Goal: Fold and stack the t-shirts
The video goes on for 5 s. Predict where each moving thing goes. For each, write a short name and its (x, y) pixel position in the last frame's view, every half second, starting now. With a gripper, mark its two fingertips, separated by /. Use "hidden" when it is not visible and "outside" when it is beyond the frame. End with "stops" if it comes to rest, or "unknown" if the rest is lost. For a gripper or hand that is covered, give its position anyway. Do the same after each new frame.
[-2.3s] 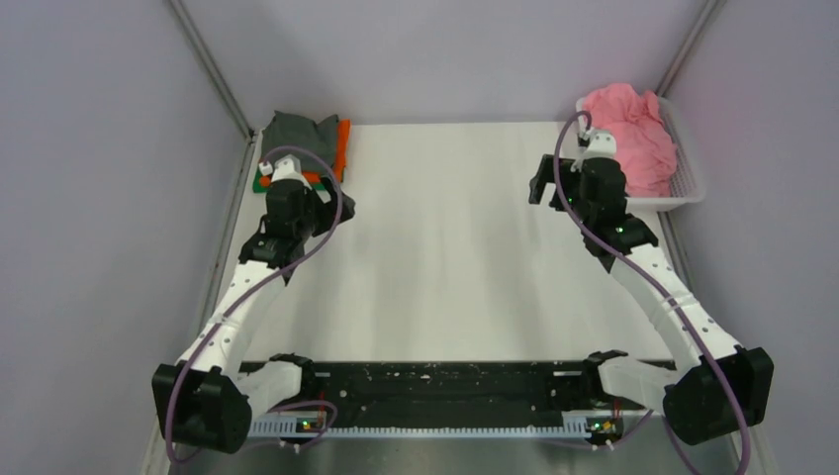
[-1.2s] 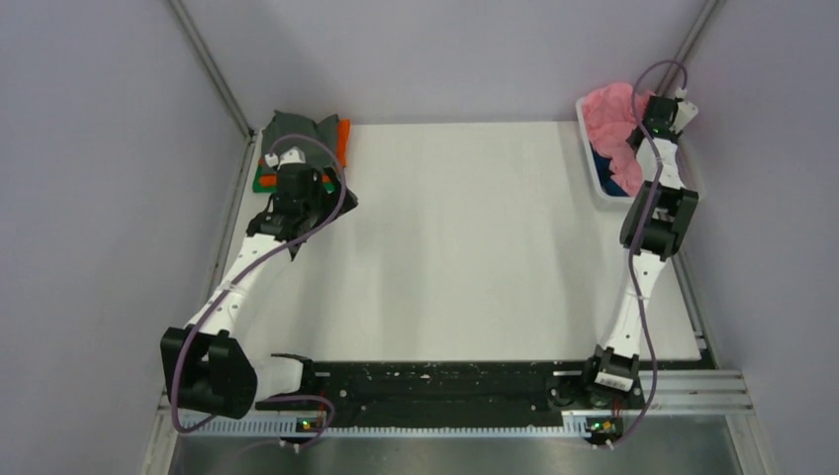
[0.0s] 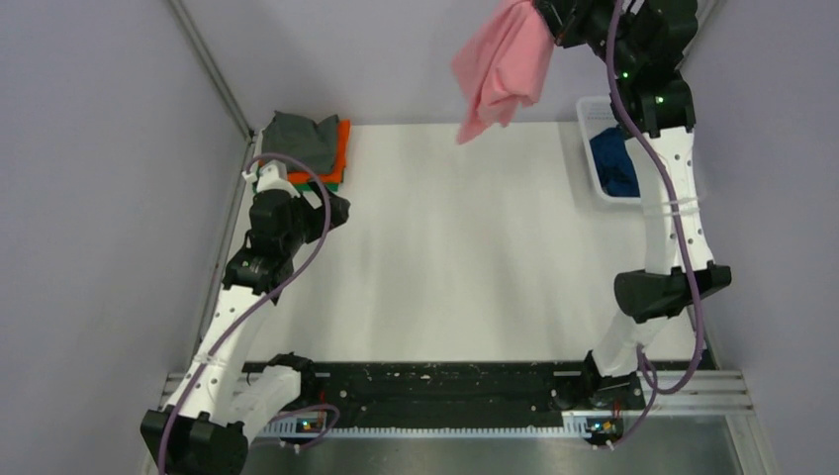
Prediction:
pink t-shirt: (502, 66) (482, 245) (485, 263) (487, 264) (466, 269) (440, 276) (436, 278) (448, 176) (472, 155) (466, 216) (459, 241)
robot's left gripper: (315, 218)/(347, 202) (319, 243)/(350, 226) (372, 287)/(400, 278) (408, 296)/(417, 295) (381, 293)/(381, 293) (350, 297)/(350, 297) (353, 291)/(353, 291) (350, 162)/(350, 162) (302, 100)/(302, 100) (336, 189)/(336, 189) (307, 223)/(342, 207)
robot's right gripper: outside (520, 205)/(555, 213) (549, 226)/(588, 236) (551, 235)/(589, 246) (505, 173)/(536, 175) (502, 236)/(523, 238) (496, 252)/(497, 252) (543, 124)/(544, 124) (610, 74)/(610, 74) (532, 155)/(558, 158) (497, 208)/(534, 206)

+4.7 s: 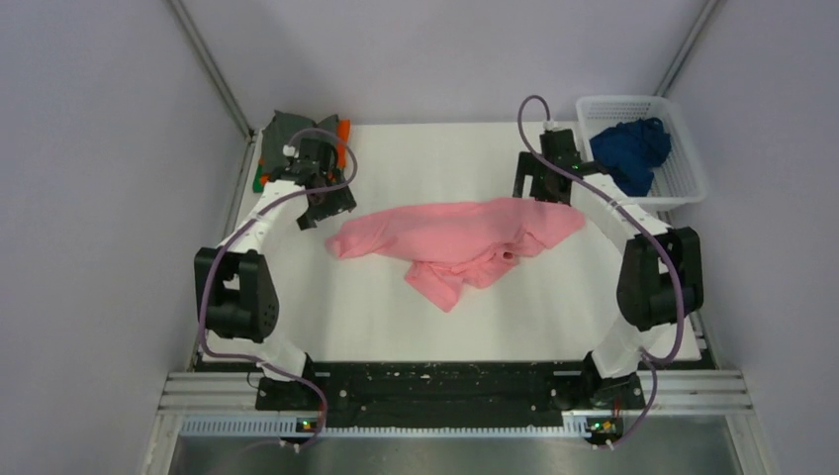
pink t-shirt: (459, 241) (460, 241) (463, 237) (465, 237) (531, 260) (531, 271) (534, 271) (526, 254) (493, 175) (452, 219) (458, 255)
robot's left gripper: (317, 224)/(348, 210) (303, 241)/(338, 224) (304, 265)/(338, 246) (327, 261)/(359, 243) (366, 271)/(399, 262) (433, 260)/(462, 253) (489, 246)/(513, 246) (483, 240)/(483, 240) (331, 111)/(331, 111) (266, 121)/(266, 121) (316, 187)/(347, 175)
robot's right gripper: (519, 192)/(555, 196) (443, 253)/(472, 237) (433, 300)/(450, 286) (464, 232)/(465, 231) (536, 187)/(537, 187) (533, 207)/(534, 207) (573, 225)/(574, 225) (596, 221)/(596, 221) (665, 138)/(666, 138) (654, 129)/(655, 129) (569, 204)/(569, 205)

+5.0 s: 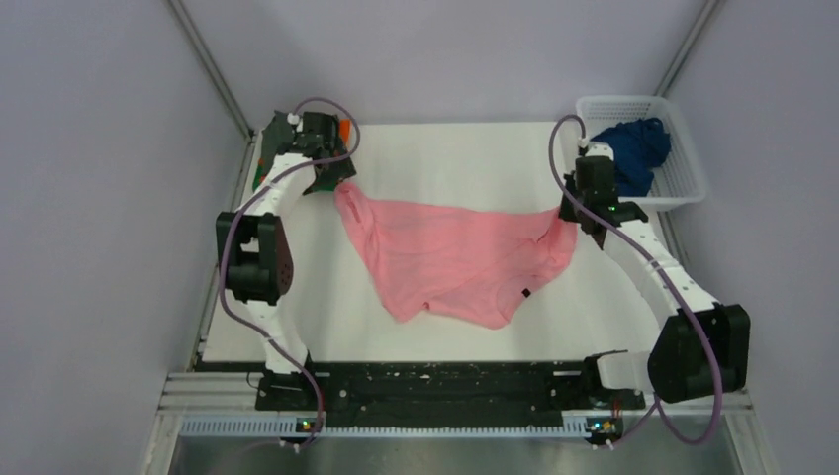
pink t-shirt: (458, 255) (458, 256) (458, 256) (460, 257) (464, 260) (463, 227) (415, 185) (458, 230) (456, 277) (453, 273) (458, 258)
robot's left gripper: (317, 188)/(347, 176) (379, 284)/(412, 280) (389, 331)/(407, 330) (406, 319)/(406, 319) (386, 268)/(386, 268) (314, 143)/(314, 143) (187, 123)/(187, 123) (277, 97)/(277, 97) (348, 196)/(379, 189) (352, 197)/(384, 186) (361, 226)/(392, 215)
robot's right gripper: (568, 205)/(569, 206) (561, 228)/(562, 228) (557, 230)/(557, 230) (557, 231)/(557, 231) (564, 224)/(564, 225) (609, 136)/(610, 136) (722, 80)/(723, 80) (670, 70)/(671, 70) (537, 180)/(561, 180) (520, 190)/(555, 196) (521, 229)/(556, 236)

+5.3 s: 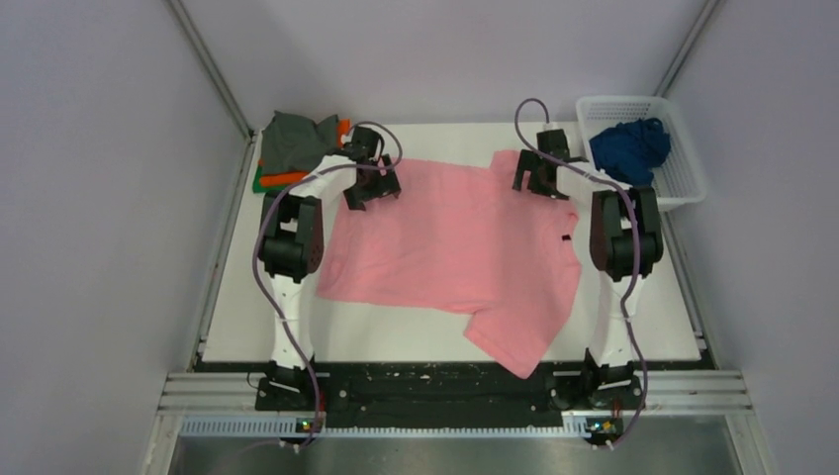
pink t-shirt: (461, 247) (465, 234) (467, 232) (467, 232) (467, 232) (466, 234) (462, 240) (459, 239) (457, 228) (458, 221) (459, 219)
robot's left gripper: (365, 208)/(395, 197) (352, 203)/(383, 189) (311, 290)/(335, 272) (323, 293)/(333, 284) (332, 284)/(332, 284) (326, 294)/(326, 294) (323, 297)/(323, 297) (324, 299)/(324, 299) (330, 247)/(330, 247) (328, 226)/(335, 219) (327, 230)/(354, 207)
robot's right gripper: (520, 189)/(553, 196) (525, 173)/(560, 179) (535, 199)/(569, 210) (535, 219)/(568, 229) (513, 269)/(543, 269) (519, 347)/(538, 343) (530, 352)/(531, 352) (533, 331)/(534, 331) (546, 259)/(547, 259) (545, 223)/(555, 224) (518, 226)/(549, 230)

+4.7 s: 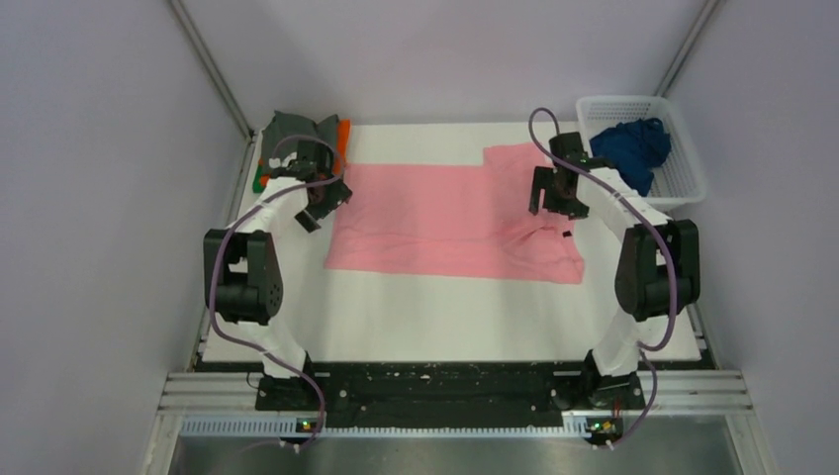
pink t-shirt: (459, 219) (459, 221) (460, 237) (459, 278) stops
robot's left gripper: (319, 226)/(344, 203) (341, 237)/(367, 216) (340, 273)/(367, 252) (324, 309)/(353, 284) (323, 208)/(347, 193) (328, 216)/(343, 208) (332, 220)/(338, 216) (337, 224)/(337, 224) (341, 220)/(341, 220) (341, 223)/(341, 223) (339, 237)/(339, 237)
robot's right gripper: (536, 213)/(567, 217) (505, 245)/(535, 249) (508, 279)/(538, 285) (513, 304)/(549, 313) (506, 201)/(541, 209) (507, 187)/(542, 192) (510, 185)/(545, 190) (509, 183)/(543, 187) (504, 183)/(524, 185) (521, 195)/(522, 195) (527, 206)/(527, 206)

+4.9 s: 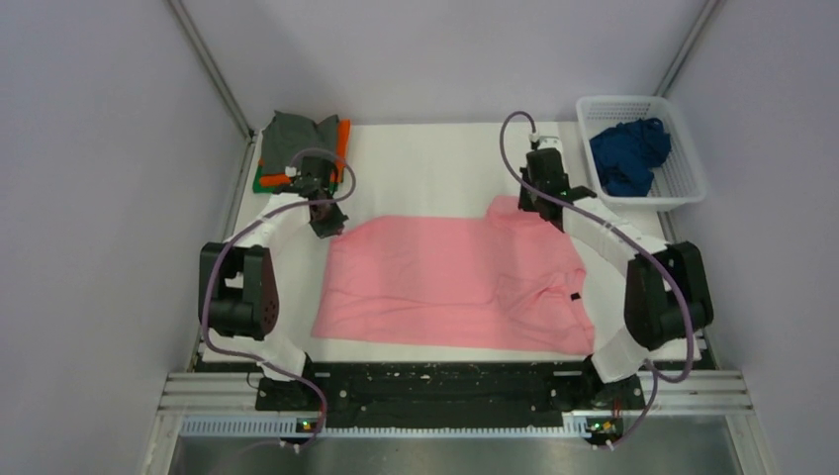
pink t-shirt: (459, 281) (455, 290) (452, 295) (452, 295) (452, 293) (452, 293) (453, 295) stops
robot's left gripper: (340, 232)/(340, 232) (333, 266)/(333, 266) (337, 269)/(345, 264) (339, 262)/(346, 257) (346, 254)/(346, 254) (344, 246)/(344, 246) (321, 248)/(321, 248) (322, 260)/(322, 260) (297, 301)/(326, 278) (353, 263)/(381, 244) (351, 303)/(380, 283)
robot's right gripper: (525, 198)/(526, 199) (533, 244)/(534, 244) (529, 258)/(530, 258) (528, 256)/(529, 256) (532, 258)/(533, 258) (534, 258)/(535, 258) (547, 269)/(547, 269) (563, 270)/(564, 270) (550, 302)/(585, 318) (515, 279)/(550, 295) (512, 243)/(543, 259)

